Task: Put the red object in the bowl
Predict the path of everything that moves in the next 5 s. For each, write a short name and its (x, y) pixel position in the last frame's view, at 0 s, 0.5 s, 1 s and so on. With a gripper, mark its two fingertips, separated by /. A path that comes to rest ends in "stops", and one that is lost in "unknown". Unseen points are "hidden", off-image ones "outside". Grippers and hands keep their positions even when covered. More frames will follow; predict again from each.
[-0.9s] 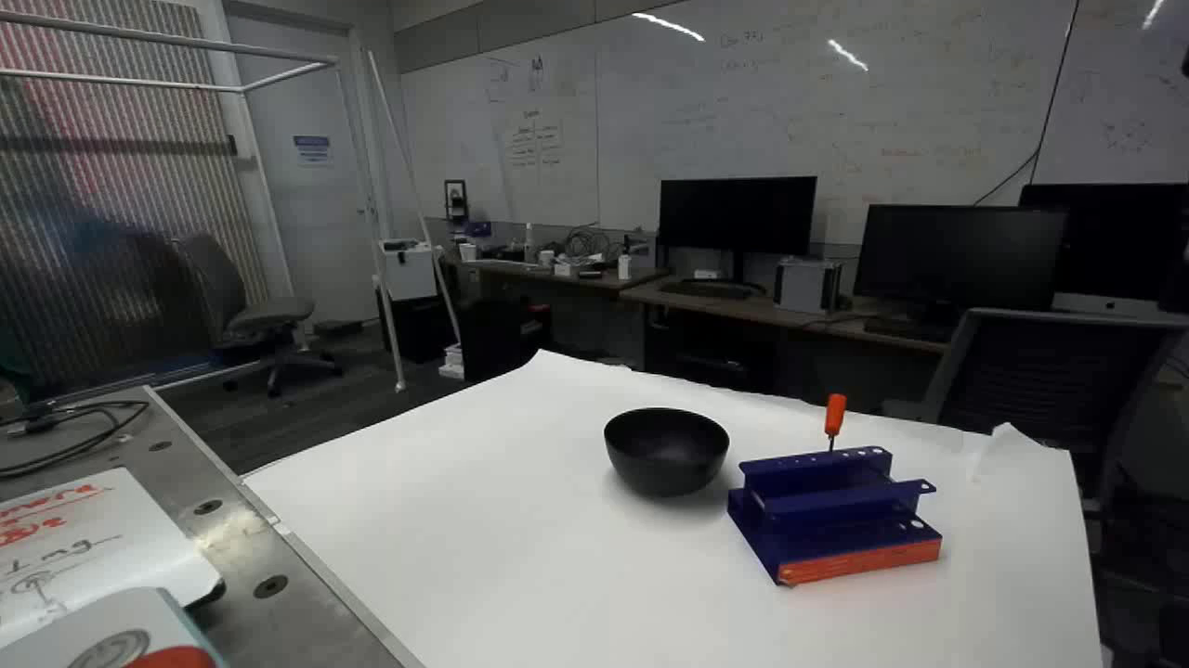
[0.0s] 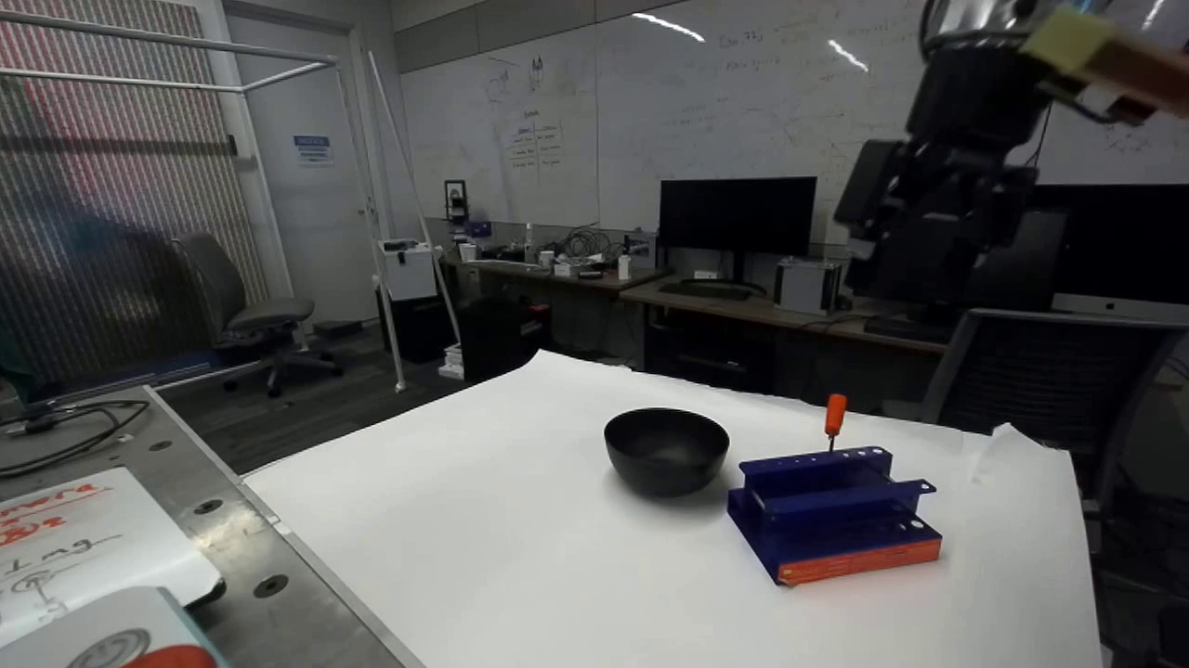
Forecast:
red-handled screwdriver: (832, 445) (832, 445) (832, 445) (832, 445) (828, 396) (830, 266) (743, 267) (710, 408) (673, 426) stops
gripper: (942, 296)/(861, 291) (898, 365)/(812, 366) (895, 400)/(813, 399) (861, 435)/(819, 432) (844, 403)/(825, 402) (863, 250)/(844, 246) (780, 257)/(765, 248) (743, 402)/(729, 395) (698, 432)/(686, 426) (691, 379)/(679, 371) (717, 371)/(706, 365)

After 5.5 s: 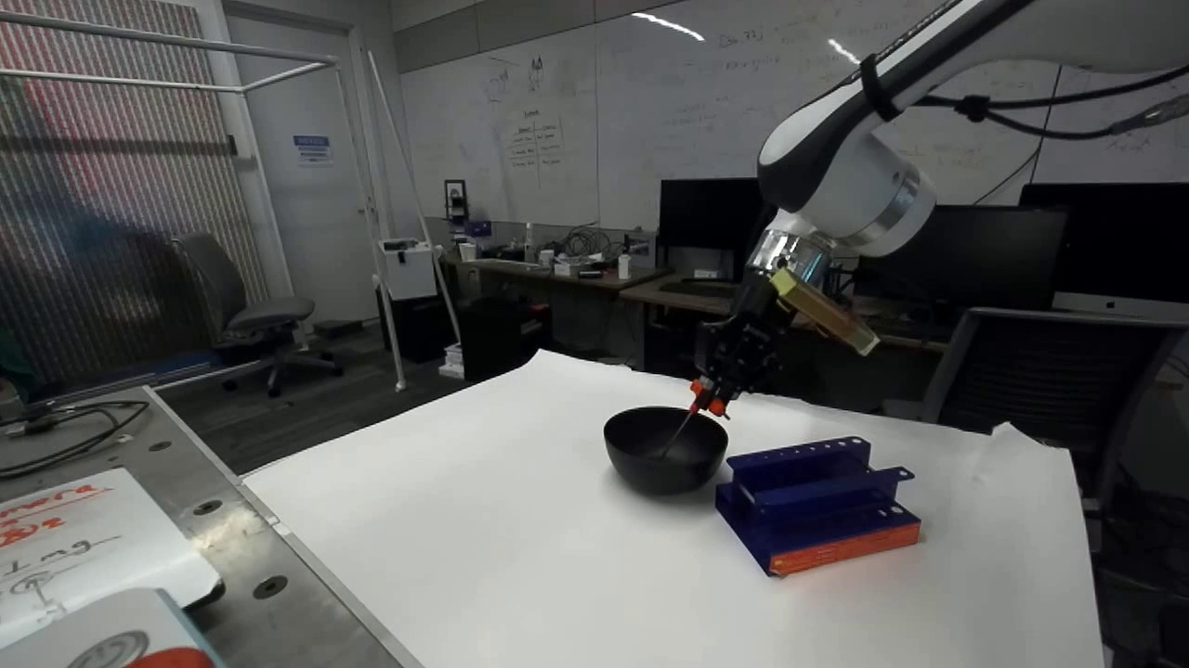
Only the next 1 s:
red-handled screwdriver: (686, 419) (686, 452) (686, 484)
gripper: (713, 418)/(702, 413) (699, 436)/(679, 428) (722, 408)/(676, 373)

